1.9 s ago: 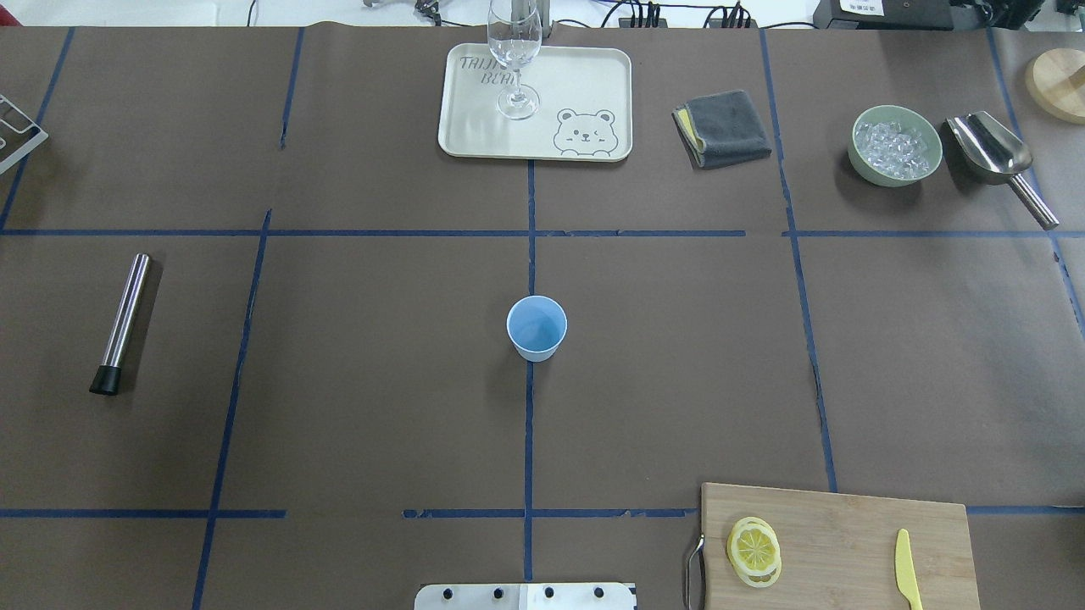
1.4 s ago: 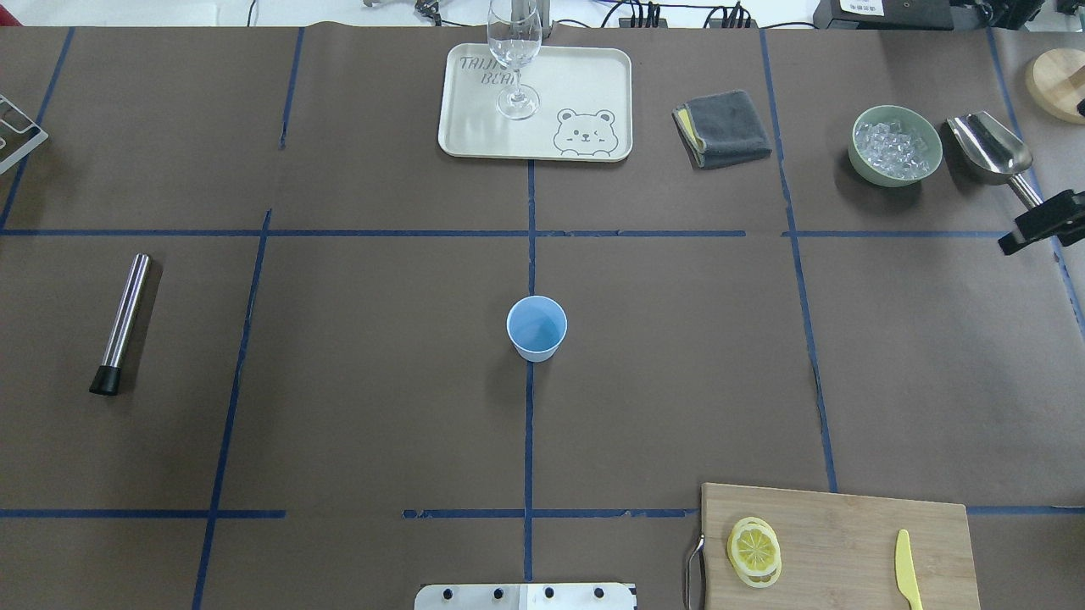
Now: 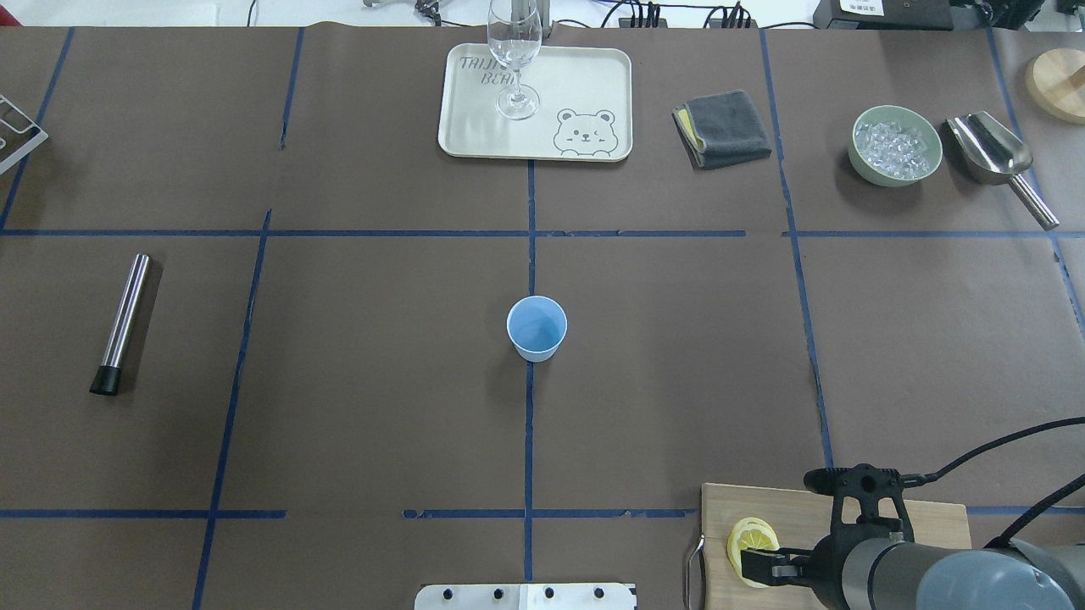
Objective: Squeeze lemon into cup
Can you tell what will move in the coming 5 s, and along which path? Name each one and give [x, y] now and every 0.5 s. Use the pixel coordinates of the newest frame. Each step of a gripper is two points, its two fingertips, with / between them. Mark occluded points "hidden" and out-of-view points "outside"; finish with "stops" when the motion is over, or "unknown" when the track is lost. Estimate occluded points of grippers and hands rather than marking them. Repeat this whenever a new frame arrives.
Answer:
lemon slice: [754, 547] [754, 547] [754, 547] [754, 547] [754, 544] [756, 522] [758, 520] [758, 515] [759, 510] [730, 478] [665, 416]
robot's right gripper: [752, 556]/[824, 557] [727, 559]/[796, 560] [729, 548]/[796, 551] [725, 547]/[789, 550] [732, 542]/[776, 544] [747, 526]/[768, 528] [747, 525]/[772, 526] [744, 524]/[776, 527] [743, 521]/[777, 524] [734, 497]/[767, 501] [678, 425]/[712, 433]

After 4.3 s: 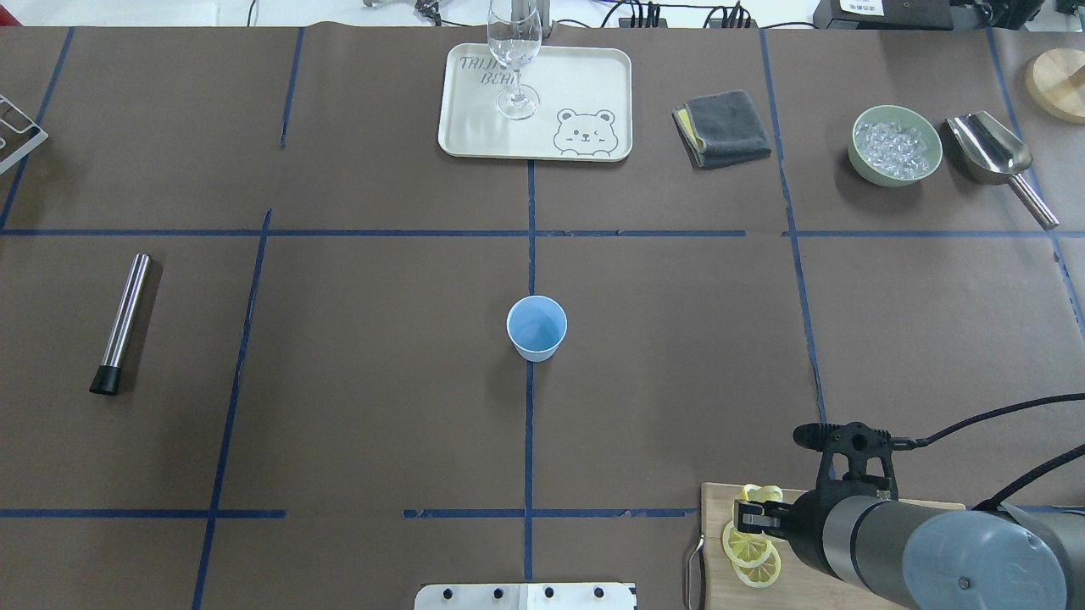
lemon slice: [759, 507] [695, 445] [630, 383] [565, 321] [541, 311] [537, 332] stops
robot's left gripper: outside outside outside outside outside outside outside [38, 234]/[102, 239] [100, 256]/[160, 263] [118, 274]/[172, 282] [136, 283]/[158, 286]
robot's right gripper: [742, 509]/[775, 513] [713, 467]/[746, 472] [627, 371]/[660, 381] [555, 309]/[587, 321] [524, 297]/[557, 310] [519, 299]/[568, 317] [519, 297]/[577, 319] [635, 274]/[702, 293] [674, 272]/[741, 289] stops

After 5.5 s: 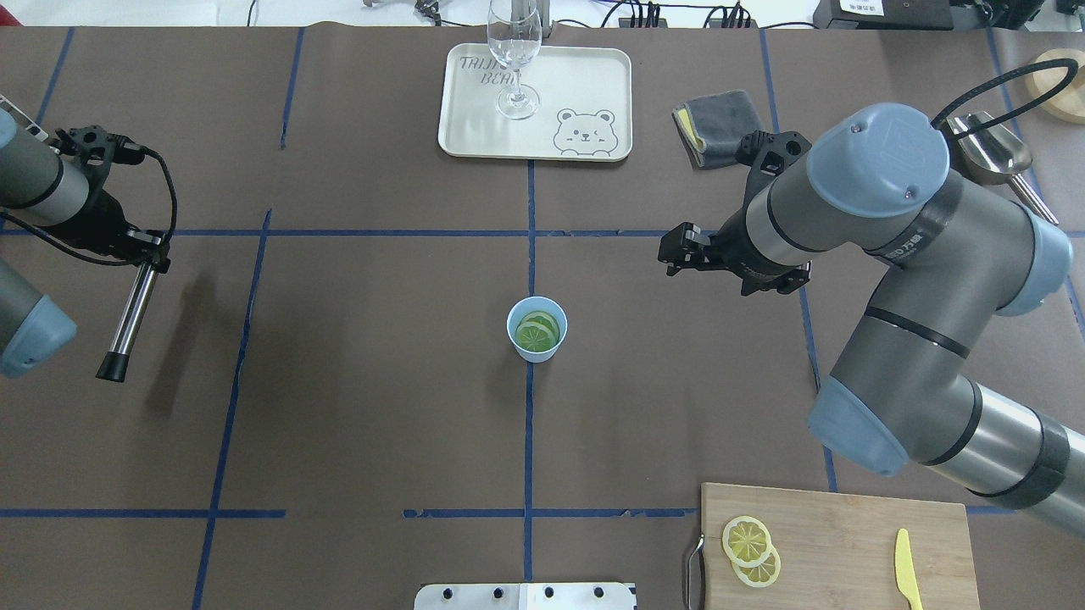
steel muddler with black tip: [134, 308] [237, 281] [384, 266] [466, 260] [501, 262] [534, 265] [539, 276] [543, 269] [546, 254] [545, 228] [491, 204]
robot's left gripper: [149, 265]/[167, 268] [240, 209]/[259, 213] [419, 226]/[436, 237] [501, 175]/[522, 186] [519, 189]/[541, 197] [525, 217]/[548, 224] [533, 232]/[555, 239] [532, 240]/[554, 247] [539, 228]/[561, 236] [540, 166]/[564, 175] [498, 138]/[520, 143]
robot's right gripper: [672, 271]/[740, 288] [697, 271]/[765, 289] [730, 265]/[798, 284] [744, 259]/[813, 278] [790, 251]/[860, 265] [843, 244]/[914, 253] stops

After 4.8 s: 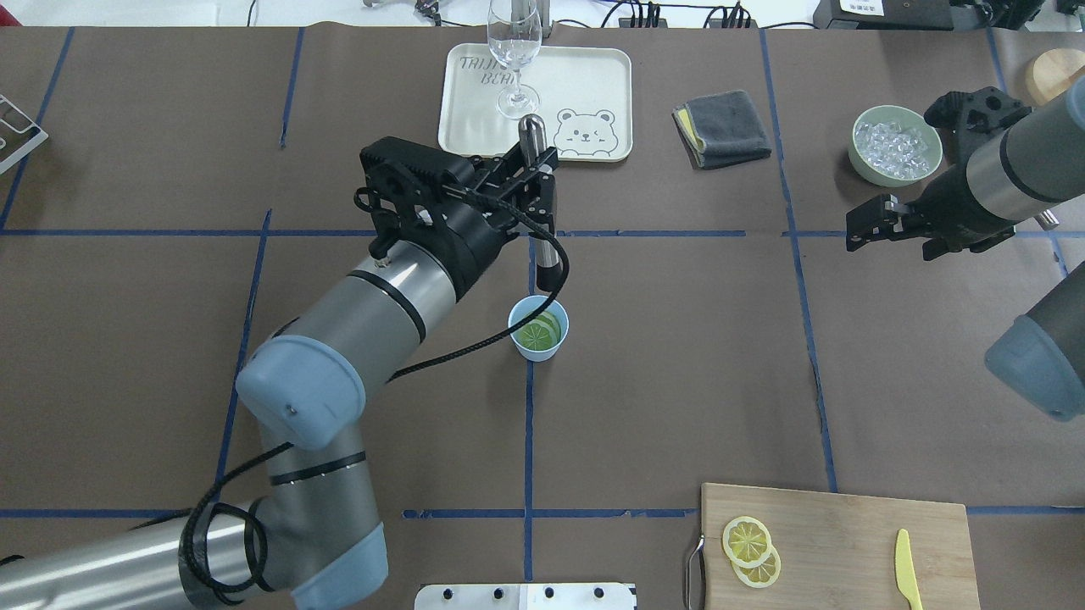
steel muddler with black tip: [541, 203] [402, 205] [263, 255] [147, 303] [108, 311] [104, 317] [111, 320] [119, 323] [125, 326] stops
robot's left gripper: [528, 146]/[552, 152] [416, 136]/[434, 140] [267, 208]/[285, 211] [155, 255]/[174, 258] [109, 269]/[130, 270] [106, 275]/[126, 276] [108, 277]/[129, 278] [114, 275]/[133, 276] [131, 287]/[150, 289] [130, 287]/[160, 290] [126, 270]/[178, 277]

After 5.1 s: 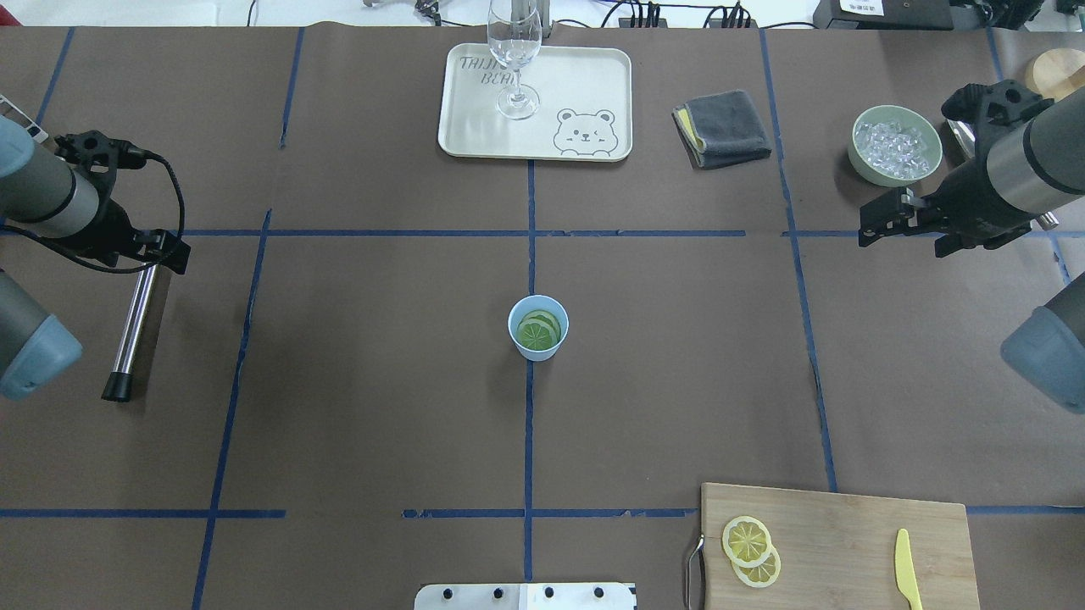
robot's left gripper: [120, 262]/[179, 269] [23, 209]/[90, 224] outside outside outside outside outside outside outside outside outside
robot's right gripper: [863, 241]/[934, 250] [921, 218]/[992, 224] [1048, 203]/outside outside outside outside outside outside outside stops

